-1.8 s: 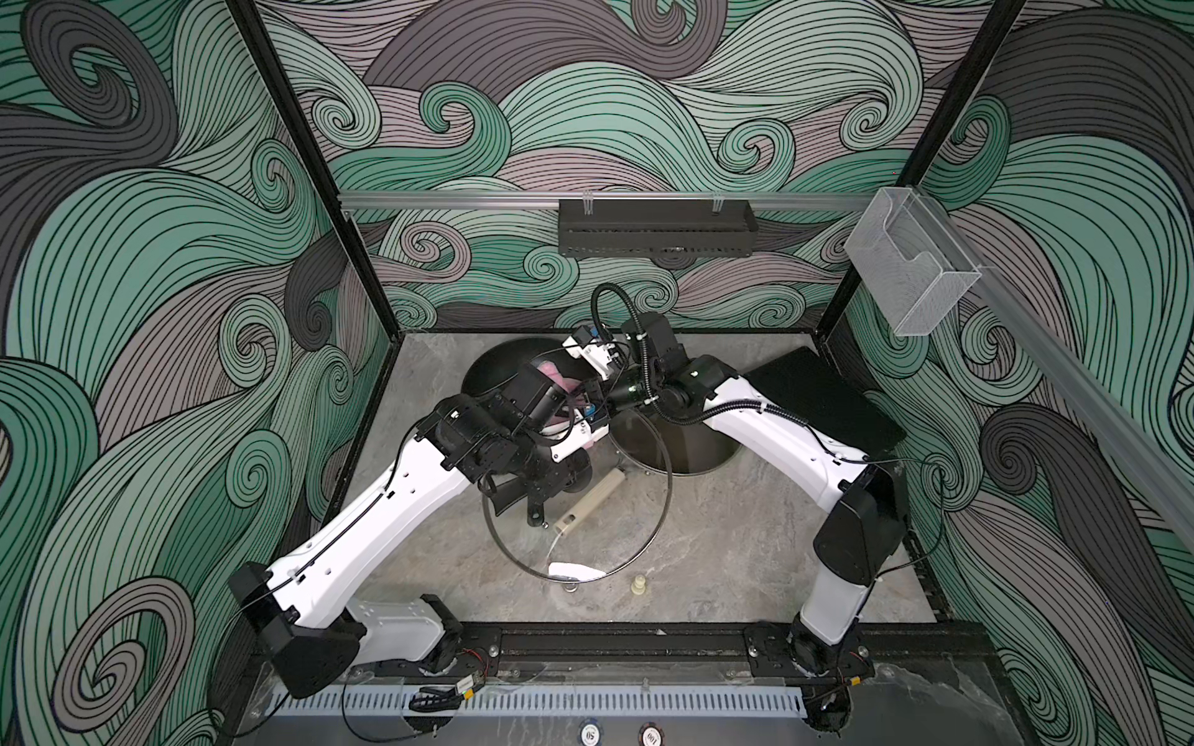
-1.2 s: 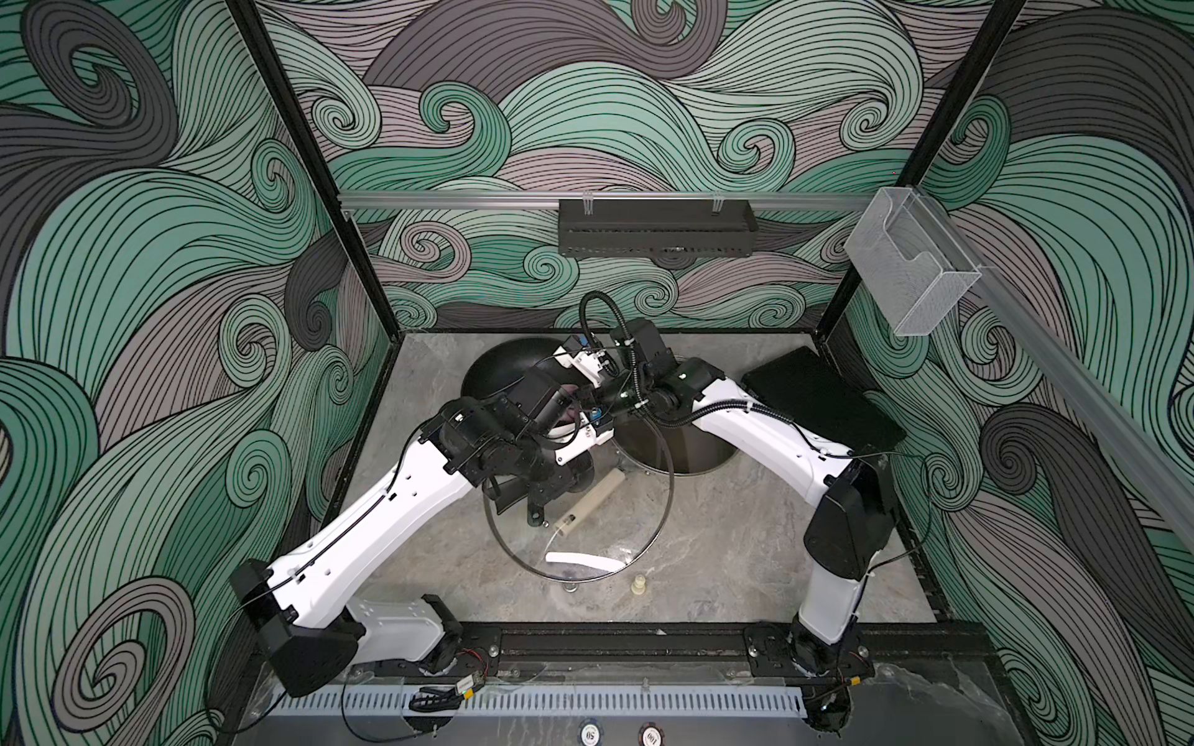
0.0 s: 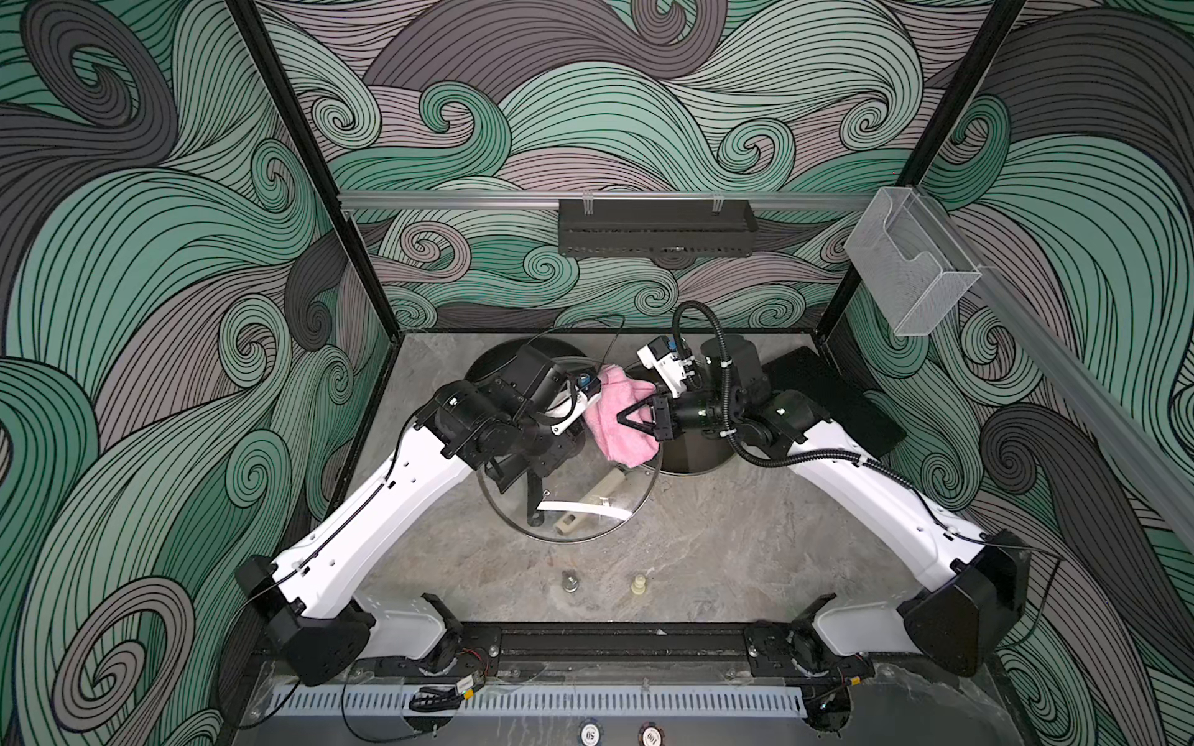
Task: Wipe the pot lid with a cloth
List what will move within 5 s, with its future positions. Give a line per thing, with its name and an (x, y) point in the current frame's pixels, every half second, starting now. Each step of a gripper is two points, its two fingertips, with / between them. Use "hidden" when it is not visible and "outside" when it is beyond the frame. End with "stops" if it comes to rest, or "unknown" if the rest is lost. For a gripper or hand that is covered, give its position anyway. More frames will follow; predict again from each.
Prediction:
glass pot lid: (567, 449) (559, 436) (563, 421) (567, 417) (567, 415) (564, 417) (559, 430) (563, 453) (580, 481) (574, 473) (559, 453)
pink cloth: (619, 414) (612, 434) (593, 459) (589, 454) (575, 460) (573, 458) (598, 433) (609, 403) (584, 394) (579, 399) (606, 395)
left gripper: (550, 449)/(562, 436) (540, 434)/(555, 423) (544, 417)/(559, 409) (547, 414)/(562, 407) (546, 414)/(561, 406) (544, 414)/(559, 407) (541, 426)/(556, 417) (546, 449)/(560, 437) (563, 476)/(575, 463) (558, 469)/(569, 456) (542, 451)/(555, 439)
right gripper: (618, 412)/(618, 420) (613, 432)/(613, 440) (590, 456)/(590, 464) (581, 451)/(581, 458) (565, 456)/(565, 463) (565, 454)/(565, 462) (596, 431)/(596, 439) (608, 402)/(609, 410) (580, 392)/(582, 399) (573, 394)/(575, 402) (603, 390)/(604, 398)

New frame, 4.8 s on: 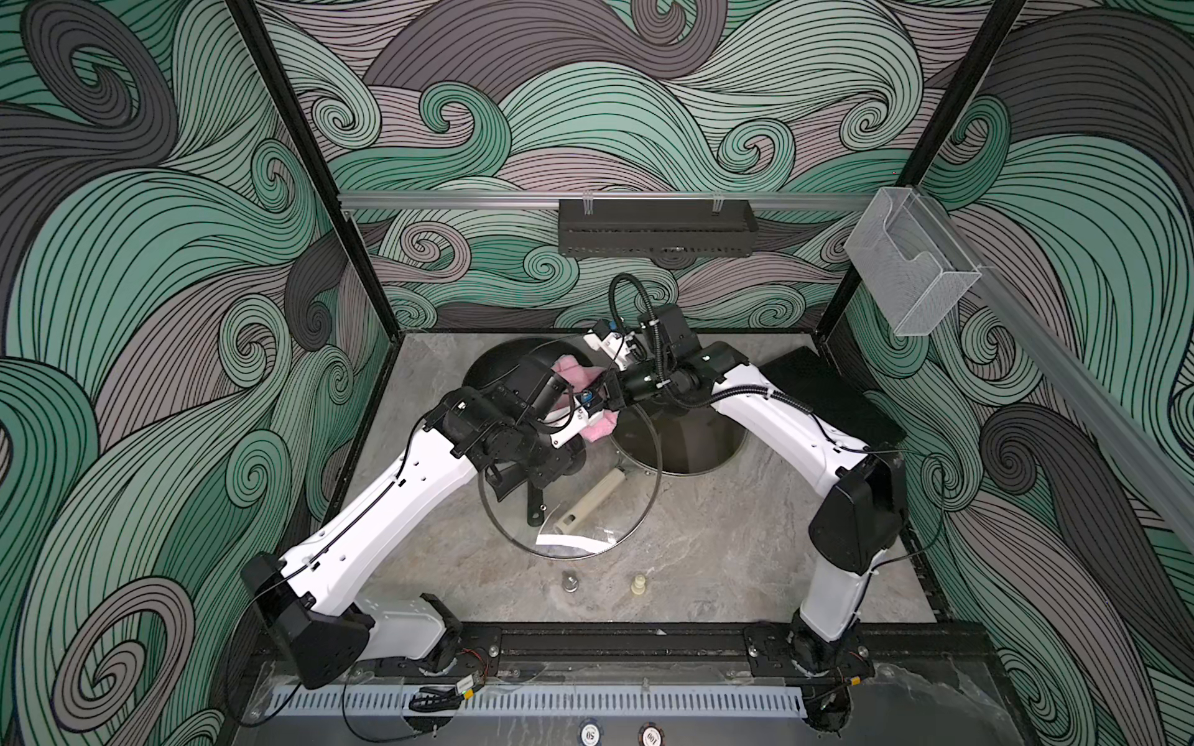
glass pot lid: (569, 466) (537, 427) (526, 385) (530, 378) (530, 386) stops
pink cloth: (584, 397) (651, 390) (692, 461) (695, 502) (694, 509) stops
left gripper: (554, 464)/(565, 451) (519, 423)/(534, 414) (510, 379)/(526, 374) (512, 370)/(529, 367) (515, 378)/(532, 376) stops
right gripper: (578, 394)/(580, 401) (651, 384)/(651, 392) (691, 455)/(691, 462) (697, 497)/(697, 504) (696, 505)/(696, 512) stops

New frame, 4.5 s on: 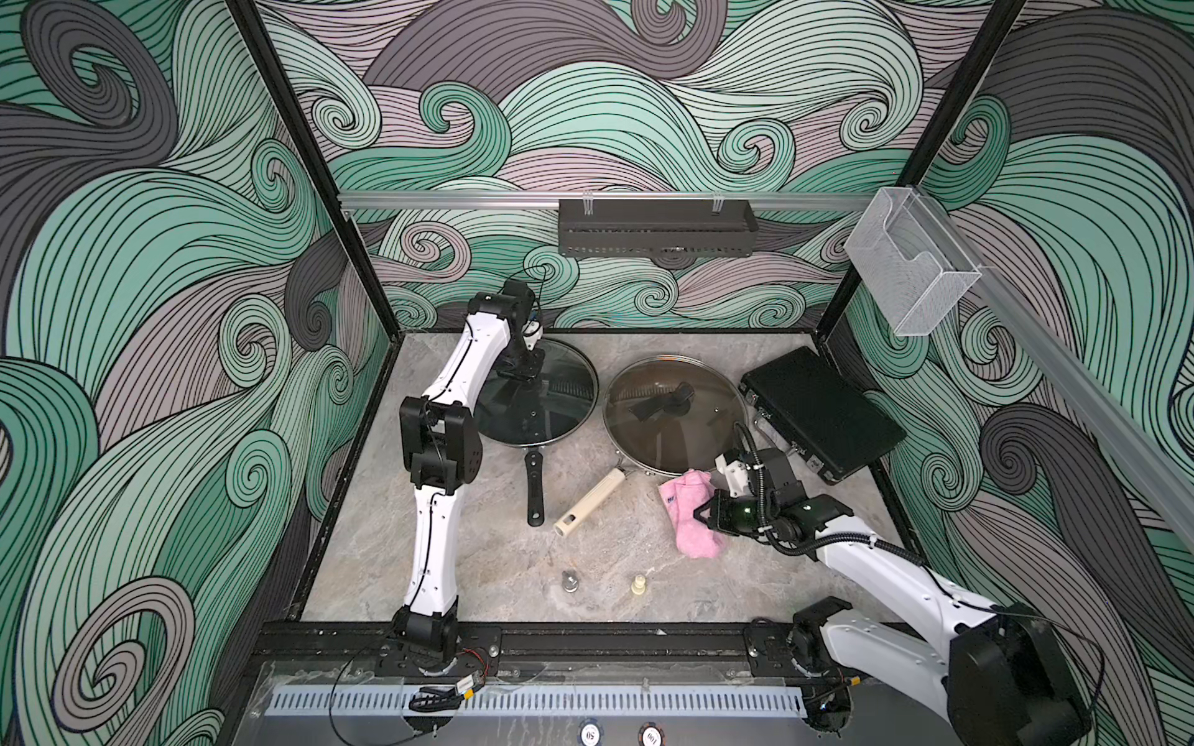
left gripper: (519, 380)/(537, 379) (516, 379)/(537, 377) (514, 377)/(537, 375) (511, 375)/(537, 373) (457, 386)/(481, 386) (453, 415)/(478, 417) (452, 424)/(477, 426) (438, 431)/(463, 431) stops
right gripper: (692, 509)/(692, 517) (691, 505)/(692, 516) (690, 502)/(692, 515) (688, 498)/(692, 515) (716, 445)/(718, 467) (745, 436)/(749, 457) stops

